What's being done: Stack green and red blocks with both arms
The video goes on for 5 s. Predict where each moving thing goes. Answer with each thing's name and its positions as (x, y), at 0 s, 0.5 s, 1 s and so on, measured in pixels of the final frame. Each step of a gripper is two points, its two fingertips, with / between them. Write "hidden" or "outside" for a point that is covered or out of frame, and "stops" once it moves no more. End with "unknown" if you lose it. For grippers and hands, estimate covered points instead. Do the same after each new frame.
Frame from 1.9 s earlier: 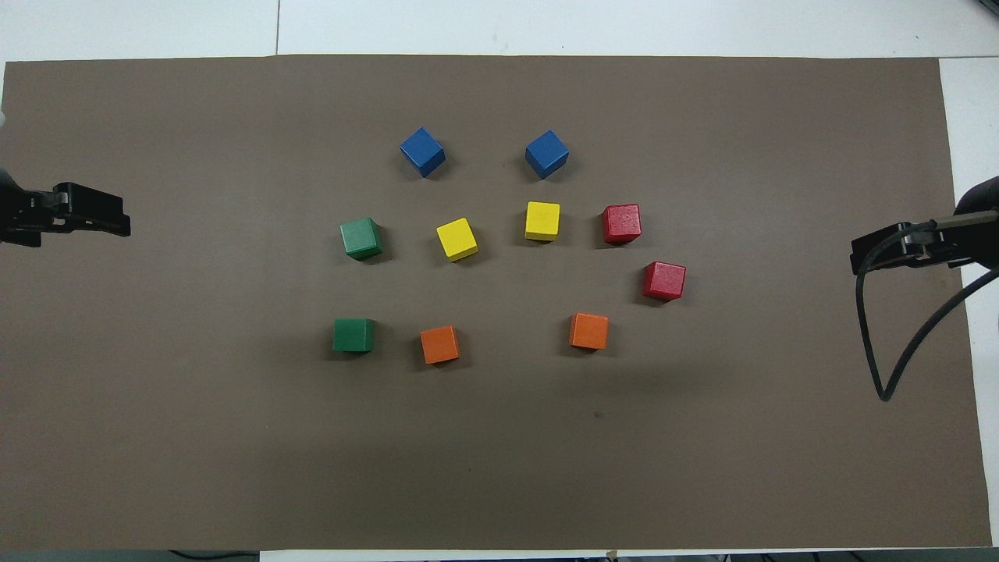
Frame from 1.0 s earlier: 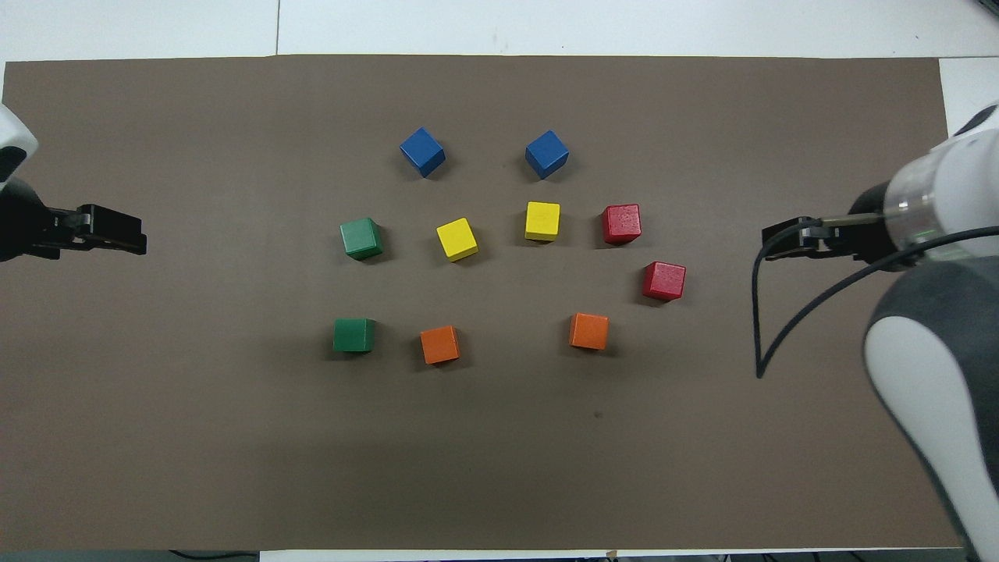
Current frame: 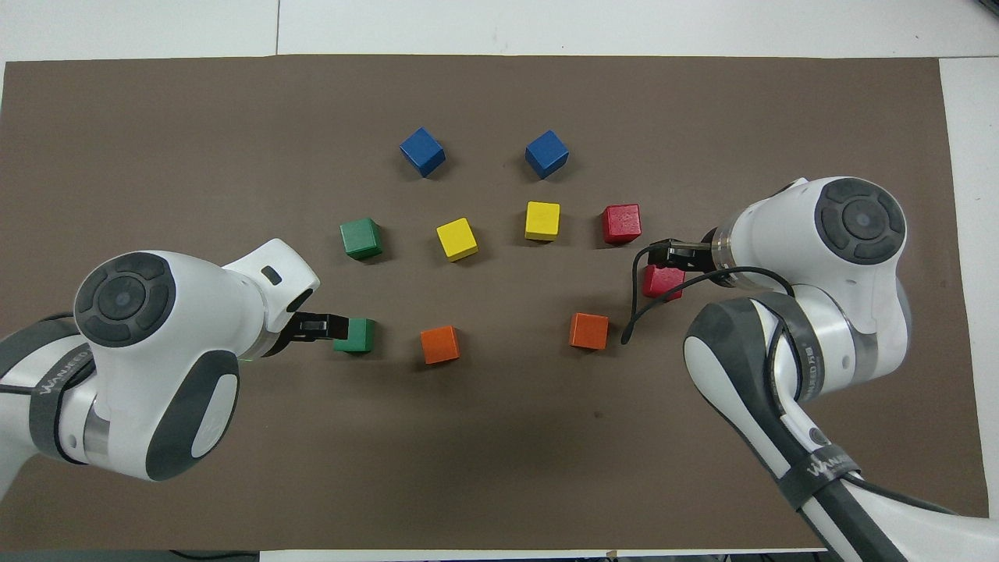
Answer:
green block: (353, 336) (353, 336) (353, 336) (353, 336) (360, 336) (363, 334) (277, 293) (153, 302) stops
red block: (663, 281) (663, 281) (663, 281) (663, 281) (748, 259) (786, 253) stops
robot's left gripper: (331, 327)/(267, 327) (352, 315)/(293, 316) (365, 310)/(309, 312) (377, 318)/(322, 321) (386, 321)/(337, 324) (379, 323)/(348, 325) (298, 280)/(266, 284) (163, 290)/(131, 291) (169, 291)/(138, 292) (167, 286)/(123, 284) (134, 248)/(74, 244)
robot's right gripper: (723, 268)/(663, 260) (711, 272)/(655, 262) (700, 267)/(647, 258) (673, 273)/(630, 266) (759, 249)/(727, 250) (805, 239)/(773, 242) (808, 239)/(771, 244) (840, 223)/(782, 231) (712, 198)/(648, 185) (670, 198)/(611, 192) (642, 203)/(586, 199)

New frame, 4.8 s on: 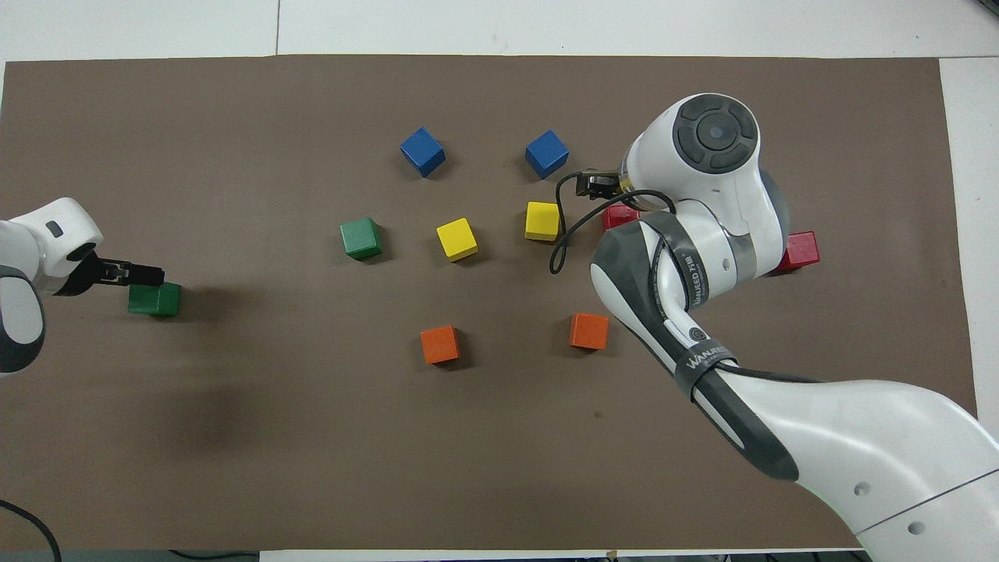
green block: (361, 239) (361, 239) (361, 239) (361, 239) (361, 240) (360, 239) (354, 236) (241, 232) (138, 257) (129, 275) (131, 284)
red block: (621, 223) (621, 223) (624, 223) (714, 203) (789, 209) (814, 230) (825, 234) (827, 238) (818, 236) (812, 239) (810, 241)
robot's left gripper: (146, 268)/(89, 263) (193, 208)/(130, 214) (322, 199)/(265, 218) (369, 207)/(318, 227) (378, 213)/(327, 231) (384, 229)/(335, 243) (377, 234)/(348, 242) (249, 226)/(215, 229) (154, 263)/(120, 260) (145, 281)/(112, 278) (151, 287)/(118, 285)
robot's right gripper: (649, 196)/(591, 191) (646, 215)/(591, 214) (644, 223)/(600, 222) (715, 199)/(680, 200) (838, 214)/(801, 222) (827, 234)/(791, 242) (847, 238)/(812, 243) (840, 239)/(805, 244) (832, 237)/(798, 242) (825, 239)/(791, 244) (822, 243)/(789, 248)

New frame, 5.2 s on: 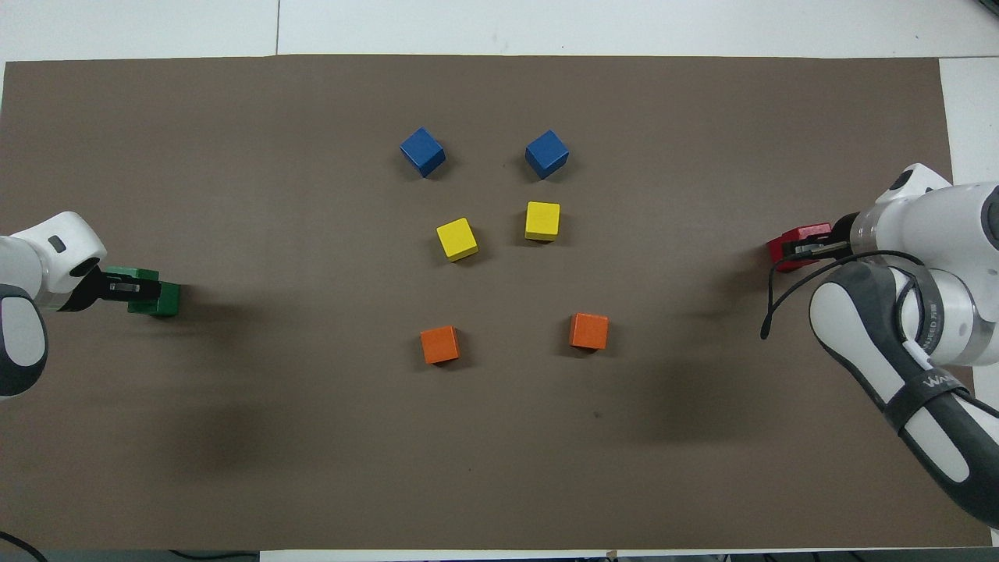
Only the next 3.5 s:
robot's left gripper: (151, 288)/(118, 286) (150, 290)/(117, 289) (159, 291)/(102, 288) (104, 251)/(39, 247) (62, 220)/outside (77, 247)/outside (83, 244)/outside (83, 218)/outside
robot's right gripper: (821, 244)/(788, 249) (838, 237)/(781, 246) (861, 225)/(793, 229) (926, 267)/(841, 271) (963, 264)/(872, 267) (962, 263)/(871, 266) (956, 264)/(868, 266) (949, 266)/(862, 268)

